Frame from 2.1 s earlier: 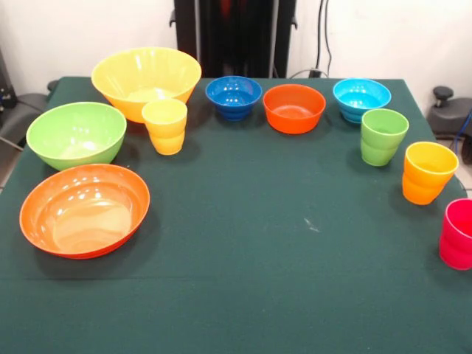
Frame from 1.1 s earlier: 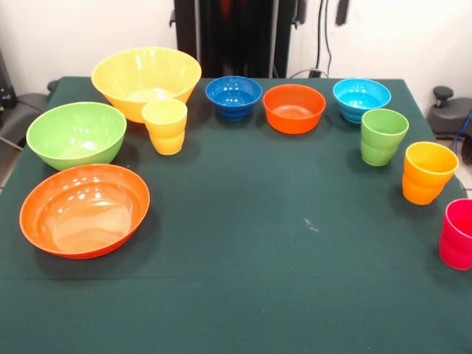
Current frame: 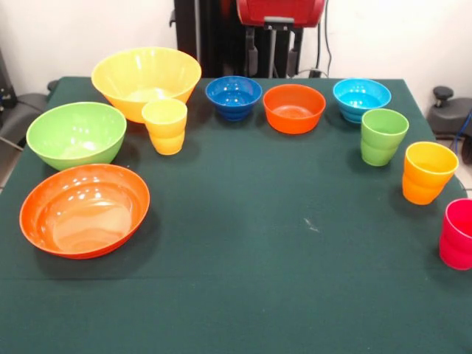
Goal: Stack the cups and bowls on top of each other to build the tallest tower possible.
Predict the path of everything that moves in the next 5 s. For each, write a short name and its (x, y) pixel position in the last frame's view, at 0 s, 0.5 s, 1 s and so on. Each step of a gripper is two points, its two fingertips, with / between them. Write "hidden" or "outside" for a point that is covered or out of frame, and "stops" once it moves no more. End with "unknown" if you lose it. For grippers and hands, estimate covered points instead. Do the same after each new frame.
gripper: (290, 74)/(259, 72) (293, 88)/(264, 88) (291, 95)/(263, 95) (300, 94)/(272, 95) (316, 91)/(288, 92) (329, 90)/(303, 92) (344, 92)/(319, 95) (342, 91)/(318, 93) (331, 86)/(306, 87) (317, 80)/(292, 80) (308, 84)/(283, 83)

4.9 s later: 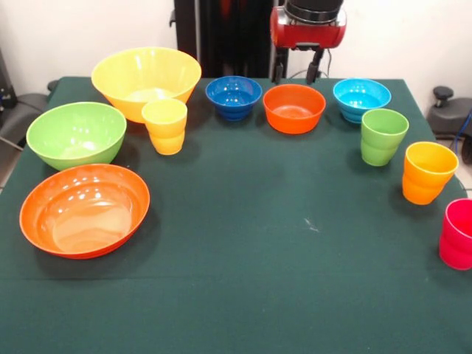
gripper: (306, 85)/(281, 85) (301, 91)/(277, 90) (300, 100)/(276, 99) (299, 104)/(276, 104) (299, 108)/(276, 108) (300, 112)/(278, 112) (304, 115)/(282, 116) (303, 115)/(281, 115) (301, 112)/(279, 112) (304, 106)/(282, 107) (302, 111)/(281, 112)

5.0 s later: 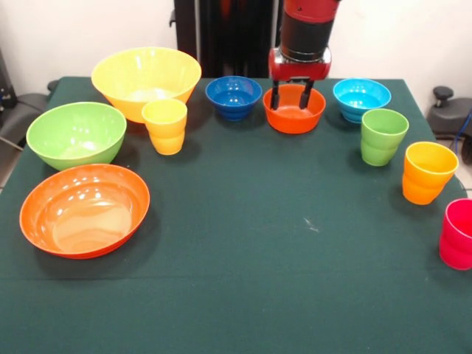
gripper: (303, 106)/(282, 107) (301, 115)/(281, 115) (300, 117)/(280, 117) stops

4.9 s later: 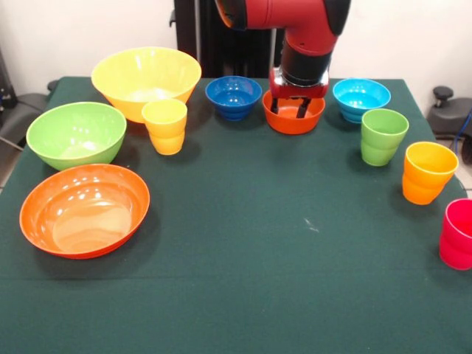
small red-orange bowl: (294, 110) (294, 110) (294, 110) (294, 110) (294, 110) (294, 111) (293, 112) (293, 114) (293, 119) (297, 132) (295, 147)
gripper: (299, 120)/(279, 120) (299, 120)/(279, 121) (299, 121)/(279, 122) (299, 121)/(279, 122) (299, 121)/(279, 123) (299, 121)/(279, 124) (299, 122)/(279, 125) (298, 124)/(279, 127) (298, 129)/(279, 132) (302, 140)/(282, 143) (309, 162)/(287, 165)

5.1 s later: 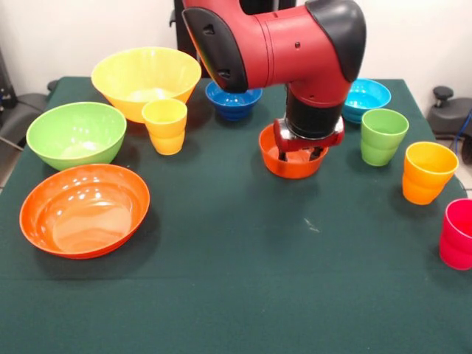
small red-orange bowl: (294, 150) (298, 165) (298, 170) (295, 175) (293, 179) (291, 181) (281, 192) (270, 203) stops
gripper: (312, 168)/(289, 171) (318, 181)/(294, 184) (322, 180)/(297, 184) (314, 183)/(289, 186) (303, 187)/(279, 190) (305, 192)/(281, 196) (301, 204)/(275, 208) (286, 216)/(260, 221) (289, 206)/(263, 211) (284, 158)/(260, 164) (257, 131)/(233, 136)

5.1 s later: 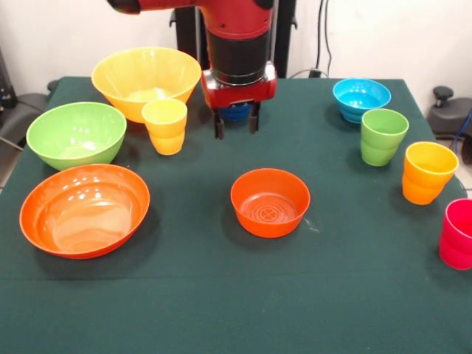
large shallow orange bowl: (85, 211) (85, 211) (85, 211) (85, 211) (85, 211) (85, 211) (85, 211) (85, 212) (87, 216) (84, 218) (76, 195)
gripper: (254, 132)/(229, 137) (245, 142)/(221, 146) (235, 145)/(210, 149) (214, 151)/(188, 154) (192, 164)/(163, 166) (176, 182)/(147, 183) (169, 197)/(141, 199) (163, 209)/(150, 210) (156, 216)/(156, 216) (153, 207)/(153, 207) (142, 169)/(142, 169)

